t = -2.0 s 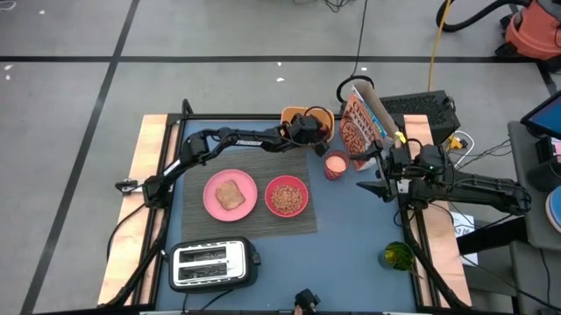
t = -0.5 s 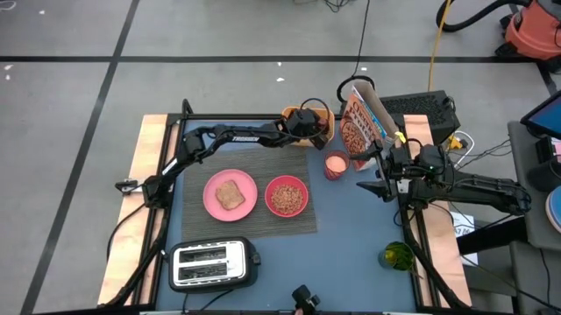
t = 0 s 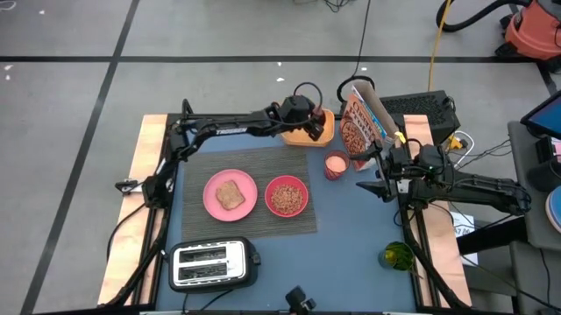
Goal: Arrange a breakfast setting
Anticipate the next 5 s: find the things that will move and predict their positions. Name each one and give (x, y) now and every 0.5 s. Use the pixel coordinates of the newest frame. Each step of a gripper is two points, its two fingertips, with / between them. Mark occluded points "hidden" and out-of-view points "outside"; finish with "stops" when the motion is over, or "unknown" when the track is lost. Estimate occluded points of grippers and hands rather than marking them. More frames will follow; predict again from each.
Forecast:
dark red apple: (316, 118) (309, 133) (303, 146) (299, 164) (294, 170) (293, 170) (292, 172) stops
robot's left gripper: (314, 112)/(320, 118) (307, 124)/(312, 131) (301, 137)/(304, 143) (298, 156)/(299, 160) (292, 161)/(294, 163) (291, 161)/(294, 163) (287, 165)/(292, 165) stops
robot's right gripper: (357, 182)/(351, 158) (352, 183)/(346, 160) (348, 185)/(341, 161) (343, 190)/(336, 163) (337, 190)/(336, 160) (331, 204)/(328, 174) (308, 193)/(313, 171) (298, 185)/(303, 171) (290, 181)/(294, 168) stops

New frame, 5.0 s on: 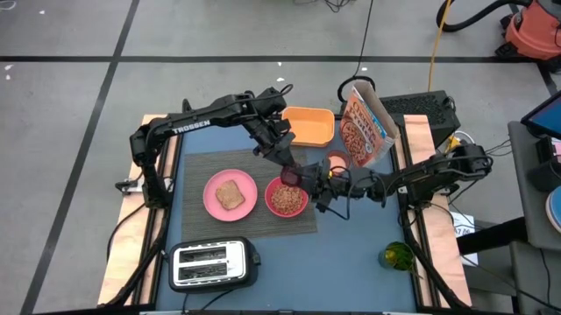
robot's left gripper: (287, 166)/(293, 166) (287, 160)/(296, 161) (283, 142)/(291, 145) (273, 126)/(279, 139) (280, 147)/(282, 164) (283, 154)/(284, 172) (284, 153)/(286, 177) (290, 158)/(291, 182) (286, 160)/(287, 184) (287, 161)/(287, 182) (287, 165)/(287, 179)

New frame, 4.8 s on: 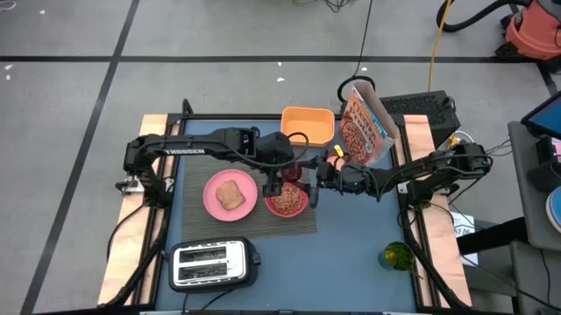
dark red apple: (292, 172) (292, 172) (287, 171) (265, 155) (246, 145) (235, 147) (234, 151) stops
robot's left gripper: (287, 164)/(287, 180) (287, 165)/(287, 178) (284, 164)/(285, 177) (260, 152)/(261, 164) (241, 144)/(244, 154) (231, 147)/(236, 155) (229, 152)/(234, 160) stops

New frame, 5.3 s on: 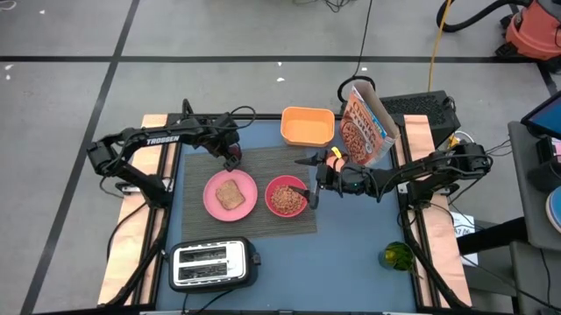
robot's left gripper: (226, 150)/(236, 163) (226, 145)/(236, 158) (244, 138)/(254, 149) (253, 148)/(262, 162) (256, 154)/(263, 169) (256, 154)/(263, 169) (256, 153)/(263, 169) (256, 153)/(263, 169) (256, 154)/(263, 170) (257, 158)/(263, 175) (257, 158)/(263, 175)
robot's right gripper: (288, 185)/(294, 162) (288, 185)/(294, 162) (289, 192)/(292, 167) (306, 202)/(306, 177) (359, 227)/(353, 217) (384, 240)/(394, 239) (400, 245)/(418, 241) (405, 260)/(428, 253) (408, 278)/(430, 267) (411, 281)/(427, 272) (413, 282)/(422, 277)

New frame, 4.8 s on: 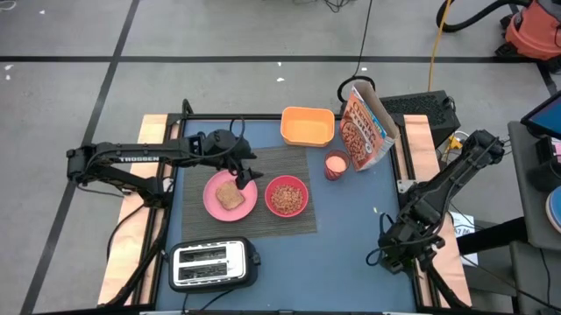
gold spoon: (404, 268) (404, 268) (402, 267) (408, 264) (414, 261) (412, 254) (379, 232) (346, 209) (317, 189) (312, 179) (311, 177)
robot's right gripper: (414, 280)/(425, 273) (415, 282)/(420, 279) (417, 281)/(418, 280) (420, 280)/(421, 279) (439, 271)/(440, 270) (451, 260)/(451, 260) (413, 246)/(414, 246) (365, 225)/(366, 225) (331, 213)/(332, 213) (318, 201)/(318, 200) (315, 200)/(316, 199)

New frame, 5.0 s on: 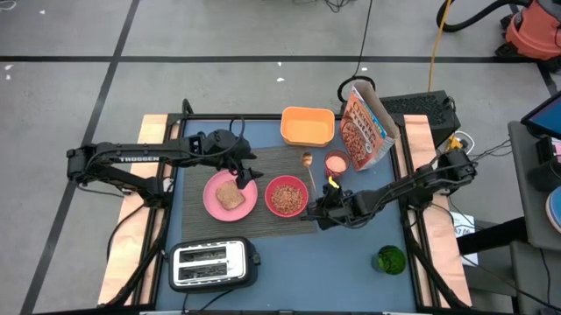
gold spoon: (311, 177) (311, 184) (309, 186) stops
robot's right gripper: (315, 200)/(316, 199) (314, 205)/(314, 205) (313, 205)/(315, 205) (312, 205)/(314, 204) (308, 206)/(314, 204) (307, 211)/(312, 208) (307, 214)/(312, 211) (308, 218)/(313, 215) stops

